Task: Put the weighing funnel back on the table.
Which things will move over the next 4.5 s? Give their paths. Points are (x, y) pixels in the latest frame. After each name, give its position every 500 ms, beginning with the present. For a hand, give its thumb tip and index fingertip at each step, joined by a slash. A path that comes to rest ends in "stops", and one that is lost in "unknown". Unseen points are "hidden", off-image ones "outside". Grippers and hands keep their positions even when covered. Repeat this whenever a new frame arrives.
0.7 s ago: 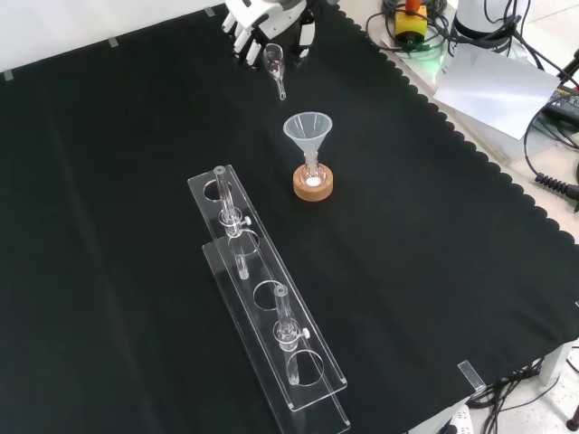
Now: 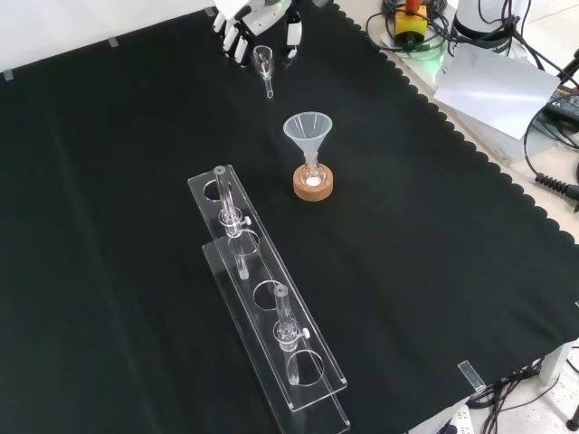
clear glass weighing funnel: (264, 67) (253, 89) (243, 110) (237, 127) (236, 137) (235, 145) (234, 150) (232, 152) (228, 153) (225, 154)
white robot hand: (286, 65)/(243, 67) (274, 86)/(233, 89) (262, 108)/(223, 111) (256, 124)/(218, 127) (254, 134)/(217, 139) (253, 143)/(216, 147) (252, 149)/(215, 152) (252, 146)/(208, 151) (252, 140)/(197, 146) (252, 133)/(186, 142)

